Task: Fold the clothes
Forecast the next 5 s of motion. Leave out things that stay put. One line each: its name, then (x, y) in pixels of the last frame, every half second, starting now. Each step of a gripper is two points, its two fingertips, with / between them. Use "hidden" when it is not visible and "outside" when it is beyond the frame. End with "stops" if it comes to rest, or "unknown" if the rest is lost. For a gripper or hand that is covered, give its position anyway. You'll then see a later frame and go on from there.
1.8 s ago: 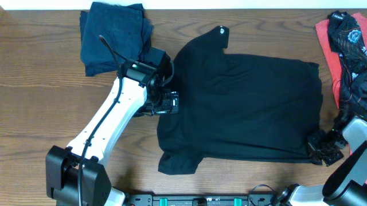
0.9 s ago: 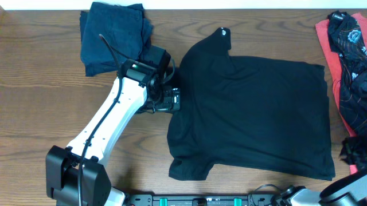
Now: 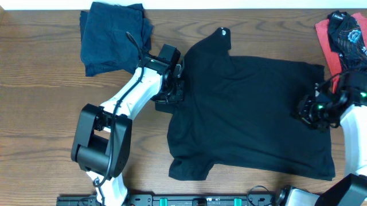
black t-shirt: (244, 110) (243, 110) (236, 110) (221, 111) (214, 111) (214, 111) (214, 111) (214, 111) (215, 111) (218, 112) (220, 113)
robot's left gripper: (180, 96)/(183, 96) (173, 100)/(173, 100) (154, 100)/(155, 100) (138, 101)/(138, 101) (122, 93)/(128, 90) (148, 123)/(149, 123) (155, 138)/(155, 138) (147, 139)/(148, 139) (146, 140)/(146, 139) (139, 148)/(139, 148) (135, 132)/(135, 132)
robot's right gripper: (292, 114)/(296, 117) (289, 121)/(293, 124) (289, 121)/(293, 124) (288, 122)/(292, 125) (280, 115)/(284, 118) (279, 124)/(281, 126) (278, 133)/(280, 134) (285, 136)/(286, 136) (289, 137)/(289, 137) (295, 137)/(295, 137) (309, 136)/(309, 136)

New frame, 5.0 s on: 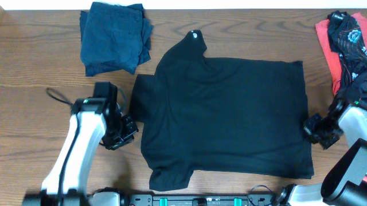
robot's left gripper: (135, 134)/(135, 134) (150, 73)/(152, 73) (166, 45)/(169, 45) (168, 63)/(170, 62) (168, 62)/(170, 62) (163, 61)/(166, 61) (157, 54)/(164, 53) (166, 31)/(189, 31) (184, 13)/(210, 17) (192, 17)/(215, 22) (206, 40)/(228, 47)
robot's right gripper: (308, 138)/(308, 138) (283, 75)/(298, 85) (269, 67)/(283, 72) (278, 78)/(278, 79) (288, 81)/(288, 81) (304, 87)/(304, 87) (307, 87)/(311, 90) (299, 64)/(319, 78) (279, 59)/(300, 72) (270, 61)/(291, 72) (267, 65)/(290, 76)

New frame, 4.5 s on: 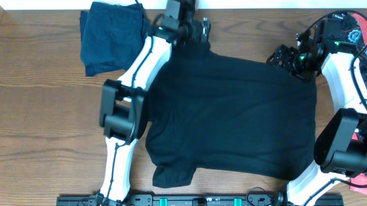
robot's left gripper: (192, 21)/(215, 25) (206, 40)/(228, 47) (196, 40)/(218, 48) (197, 39)/(218, 46) (204, 41)/(210, 43) (204, 42)/(209, 44) (204, 43)/(209, 44) (205, 44)/(208, 45) (206, 43)/(207, 44) (205, 43)/(206, 44) (198, 37)/(209, 41)
robot's right gripper: (269, 61)/(290, 72) (267, 66)/(290, 76) (270, 68)/(294, 79) (276, 70)/(300, 80) (283, 72)/(302, 81) (299, 70)/(314, 79) (303, 67)/(318, 75) (307, 71)/(314, 74) (310, 71)/(311, 71) (311, 73)/(311, 73) (315, 78)/(315, 78)

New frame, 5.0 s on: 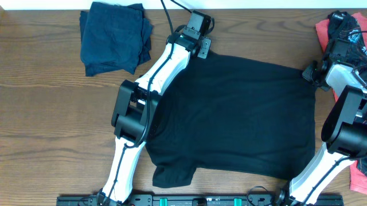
robot's left gripper: (198, 37)/(209, 41) (204, 34)/(217, 42) (205, 40)/(213, 45) (202, 44)/(204, 45) (198, 37)/(201, 38) (192, 40)/(198, 42) (207, 28)/(222, 35) (207, 38)/(220, 44) (211, 40)/(214, 41) (208, 37)/(219, 41) (210, 42)/(218, 45)
robot's right gripper: (315, 78)/(315, 78) (314, 78)/(314, 78) (314, 79)/(314, 79) (313, 81)/(313, 81) (315, 82)/(315, 82) (325, 74)/(325, 74) (321, 73)/(321, 73) (318, 72)/(318, 72) stops

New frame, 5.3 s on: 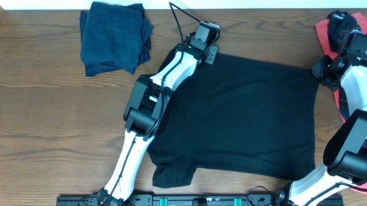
robot's left gripper: (209, 43)/(213, 45) (200, 48)/(201, 48) (184, 63)/(185, 63) (180, 52)/(183, 53) (193, 45)/(211, 52) (184, 27)/(202, 35) (167, 24)/(184, 30) (180, 35)/(195, 42) (182, 33)/(197, 40) (187, 37)/(199, 42) (187, 37)/(191, 39)
robot's right gripper: (320, 75)/(320, 75) (318, 80)/(318, 80) (316, 86)/(316, 86) (327, 78)/(327, 78) (326, 80)/(326, 80) (320, 80)/(320, 80) (321, 79)/(321, 79) (321, 79)/(321, 79) (320, 79)/(320, 79) (320, 79)/(320, 79) (318, 82)/(318, 82)

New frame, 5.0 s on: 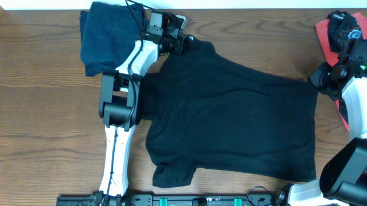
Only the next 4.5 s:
robot's left gripper: (187, 37)/(191, 39) (183, 30)/(193, 34) (183, 28)/(195, 33) (191, 32)/(203, 38) (185, 32)/(198, 37) (187, 34)/(197, 39) (189, 35)/(198, 39) (196, 38)/(197, 38) (180, 31)/(180, 31) (173, 35)/(174, 35)

